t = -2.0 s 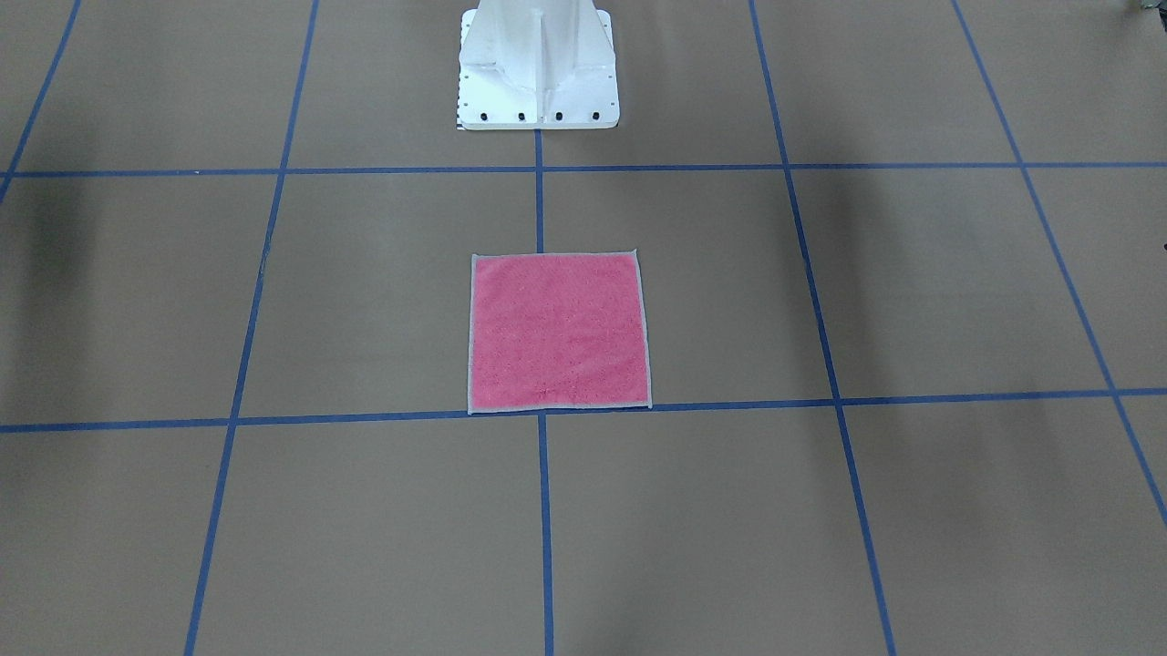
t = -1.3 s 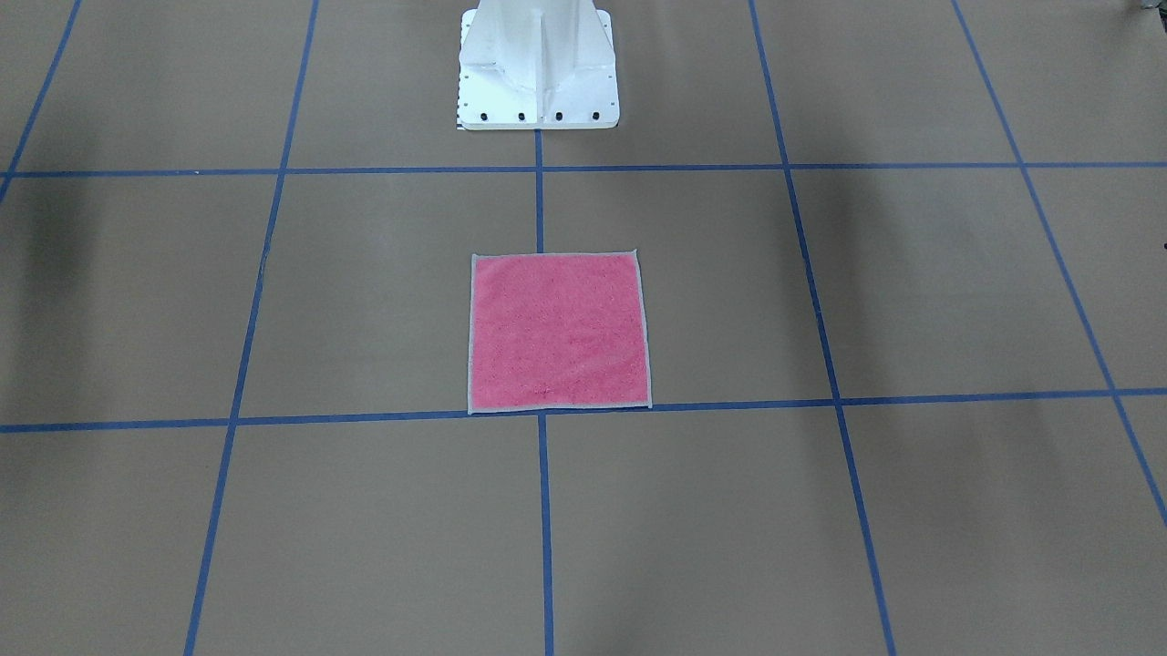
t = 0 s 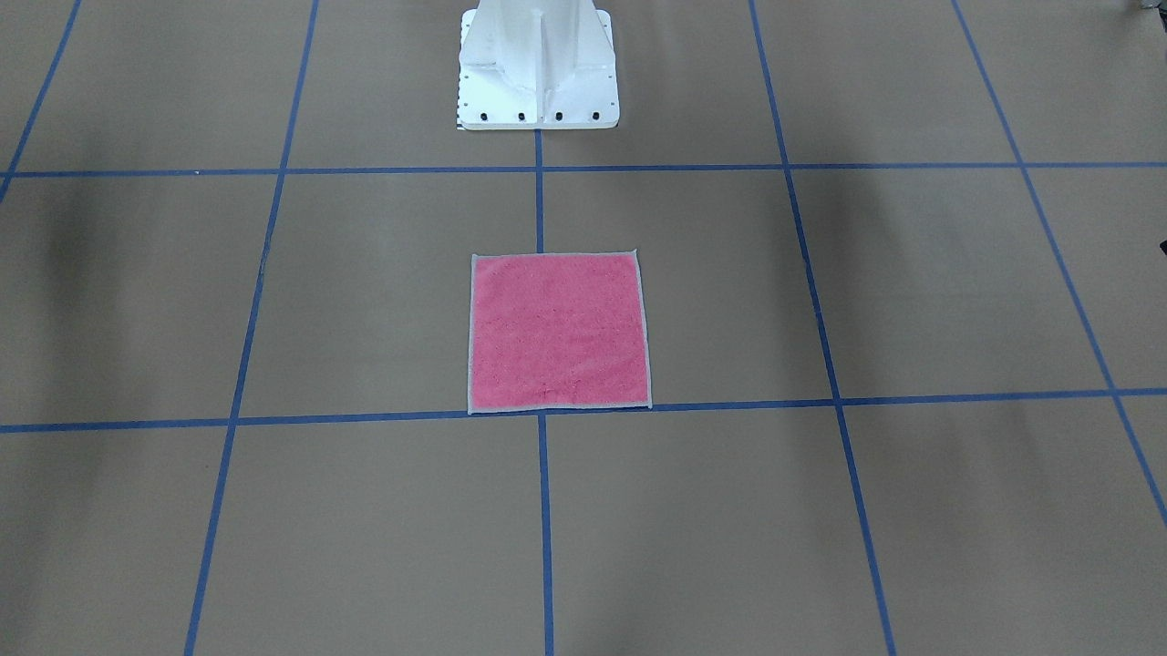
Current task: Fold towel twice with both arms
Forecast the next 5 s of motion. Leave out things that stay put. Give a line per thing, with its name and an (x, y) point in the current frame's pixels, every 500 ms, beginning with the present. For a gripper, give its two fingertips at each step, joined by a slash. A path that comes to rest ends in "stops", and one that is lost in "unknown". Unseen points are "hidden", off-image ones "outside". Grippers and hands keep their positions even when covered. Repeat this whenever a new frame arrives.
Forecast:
robot's left gripper: outside/(1165, 254) outside/(1162, 257) outside/(1142, 263) (1162, 264)/(1108, 268) (1147, 269)/(1092, 272) stops
robot's right gripper: outside (80, 267)/(6, 276) (239, 262)/(174, 264) (371, 250)/(314, 241) (461, 232)/(414, 214) (500, 243)/(458, 221) (501, 251)/(464, 230) (496, 257)/(464, 236) (495, 264)/(467, 243) stops

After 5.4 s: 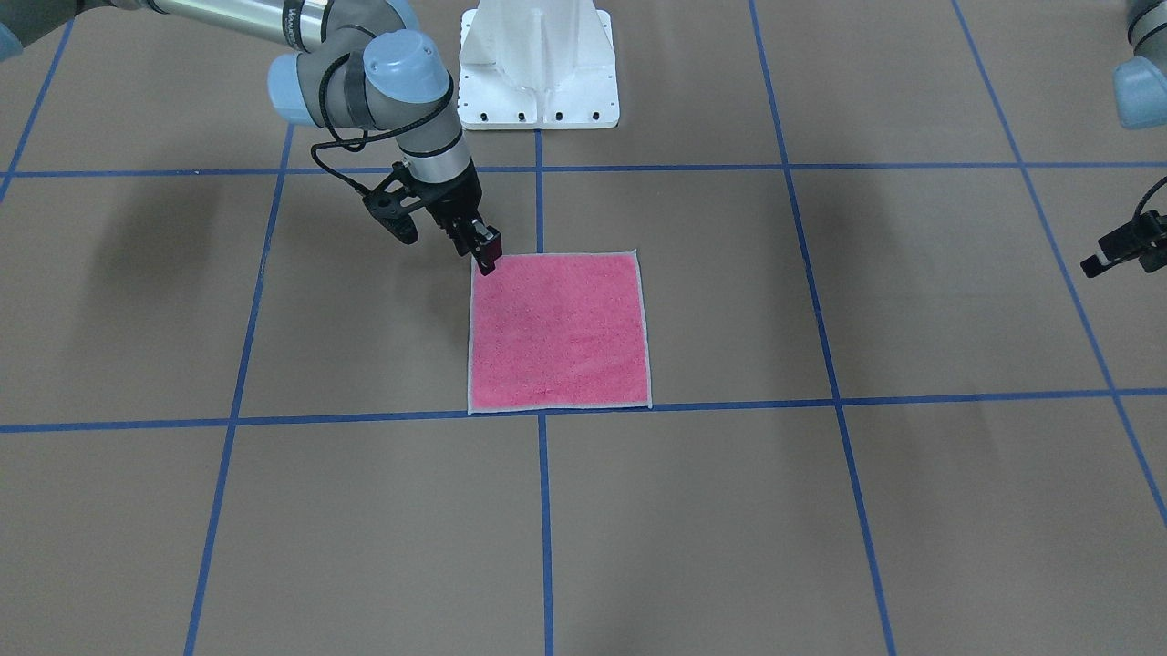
pink and grey towel: (558, 330) (558, 330) (558, 330) (558, 330) (547, 325) (537, 319) (532, 313) stops
robot's left gripper: (1141, 269)/(1087, 272) (1141, 269)/(1087, 273) (1140, 269)/(1086, 273) (1136, 273)/(1082, 278) (1050, 298)/(999, 308) (878, 309)/(825, 326) (728, 264)/(680, 286) (659, 240)/(615, 260) (633, 231)/(592, 247) (626, 230)/(590, 244) (621, 230)/(593, 241)
robot's right gripper: (489, 272)/(468, 255) (487, 273)/(471, 259) (481, 266)/(480, 265) (479, 265)/(478, 264) (464, 258)/(464, 258) (452, 250)/(452, 250) (448, 243)/(448, 243) (452, 237)/(452, 237) stops

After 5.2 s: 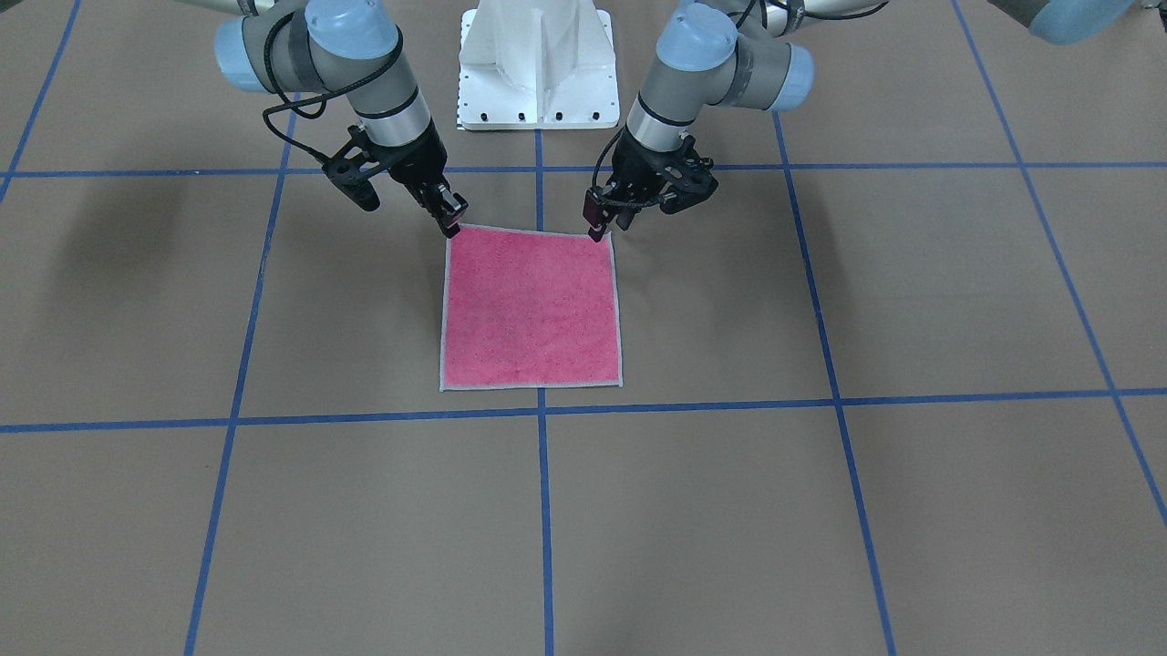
pink and grey towel: (531, 306) (531, 306) (531, 306) (531, 306) (528, 305) (525, 303) (522, 300) (518, 298) (519, 310) (521, 323) (522, 331)
robot's left gripper: (619, 229)/(593, 240) (615, 230)/(596, 238) (612, 229)/(596, 235) (607, 230)/(599, 234) (602, 230)/(601, 231) (598, 228)/(598, 228) (588, 218)/(588, 218) (587, 218)/(587, 219) (582, 264)/(582, 264) (589, 302)/(589, 302) (596, 328)/(596, 328)
robot's right gripper: (454, 233)/(454, 233) (453, 234)/(453, 233) (453, 234)/(452, 234) (453, 234)/(452, 233) (452, 234)/(451, 234) (451, 234)/(451, 234) (442, 226)/(442, 225) (432, 239)/(432, 239) (430, 276)/(430, 276) (434, 307)/(434, 307) (436, 329)/(436, 329)

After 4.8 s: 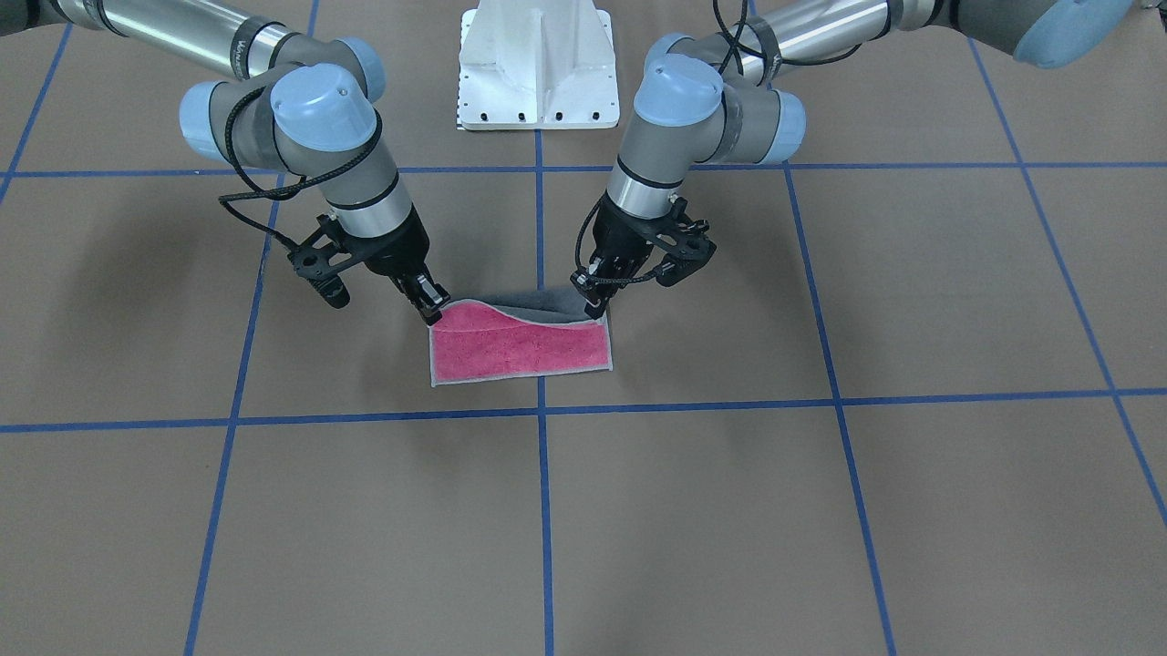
robot's left gripper: (593, 320)/(593, 320) (601, 337)/(601, 337) (605, 348)/(604, 348) (604, 351)/(604, 351) (613, 353)/(593, 365) (626, 339)/(583, 363) (635, 338)/(592, 362) stops
robot's right gripper: (435, 323)/(434, 322) (439, 333)/(439, 333) (442, 340)/(441, 340) (446, 357)/(440, 351) (456, 381)/(428, 349) (447, 359)/(411, 319) (455, 317)/(425, 278) (458, 310)/(438, 277) (452, 322)/(435, 293) (449, 322)/(437, 300) (448, 309)/(448, 308)

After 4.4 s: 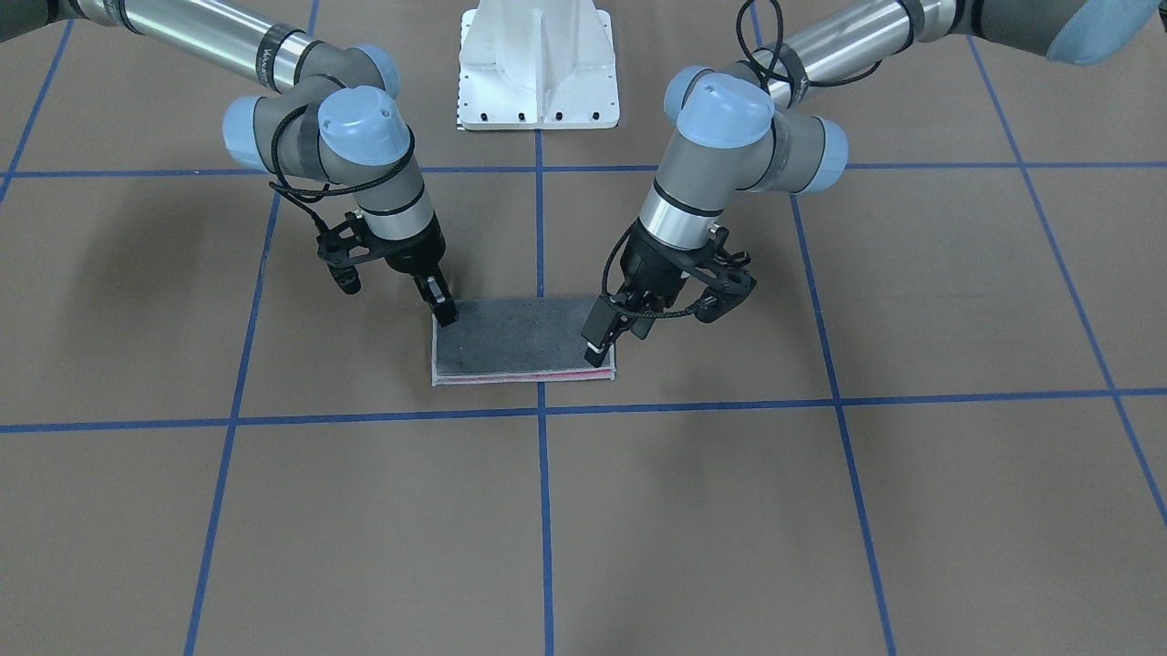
pink and grey towel: (523, 339) (527, 337) (530, 336) (536, 316) (544, 291) (549, 278) (554, 266) stops
robot's left gripper: (635, 339)/(593, 363) (636, 339)/(593, 364) (634, 338)/(592, 362) (631, 323)/(587, 347) (630, 320)/(586, 343) (629, 319)/(585, 342) (626, 315)/(582, 339) (632, 283)/(591, 304) (614, 216)/(578, 233) (588, 182)/(560, 194) (571, 180)/(544, 191)
robot's right gripper: (449, 324)/(436, 299) (446, 311)/(446, 309) (456, 302)/(455, 301) (485, 257)/(484, 256) (512, 218)/(511, 217) (529, 199)/(528, 198) (538, 202)/(528, 187) (510, 241)/(483, 203) (454, 295)/(421, 257) (434, 313)/(399, 275) (431, 314)/(397, 276)

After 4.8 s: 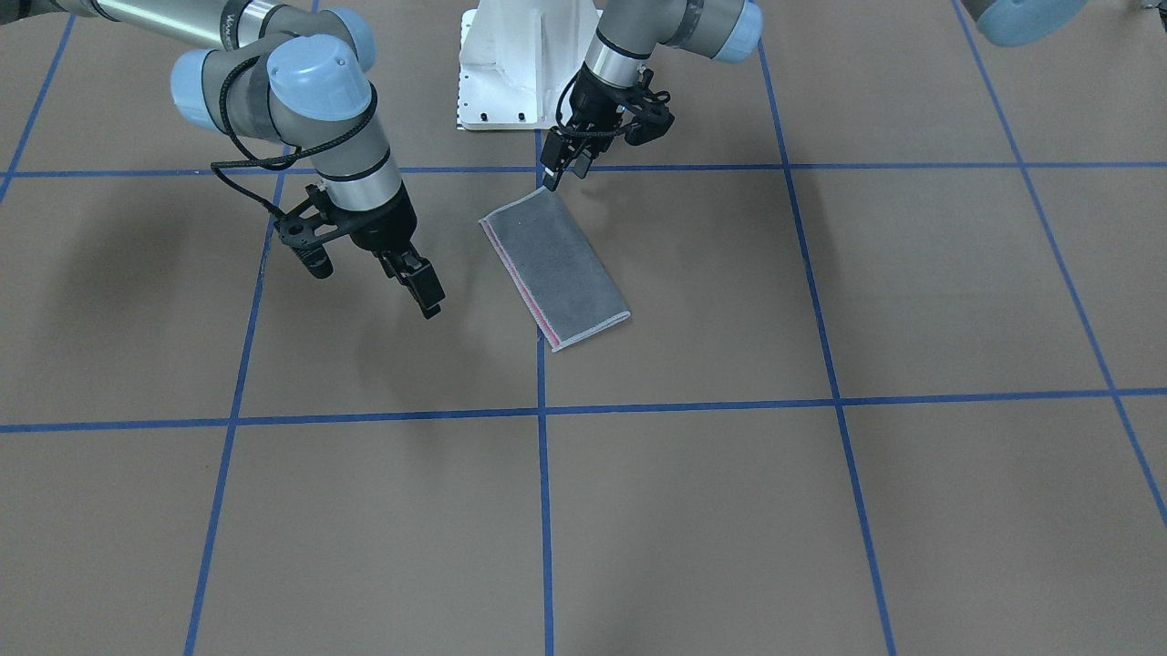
pink and grey towel: (554, 266) (554, 266) (554, 266) (554, 266) (553, 266) (553, 266) (561, 262) (571, 260) (578, 264) (578, 267) (577, 278)
robot's left gripper: (576, 178)/(548, 189) (566, 183)/(539, 194) (561, 188)/(538, 198) (558, 192)/(538, 200) (547, 197)/(543, 198) (539, 195)/(539, 195) (554, 188)/(553, 188) (585, 185)/(584, 185) (598, 196)/(598, 196) (595, 200)/(594, 200) (574, 215)/(573, 216)
robot's right gripper: (433, 314)/(398, 276) (429, 314)/(394, 276) (422, 314)/(388, 276) (417, 316)/(383, 278) (413, 317)/(379, 279) (414, 317)/(379, 279) (408, 321)/(373, 283) (400, 326)/(365, 287) stops

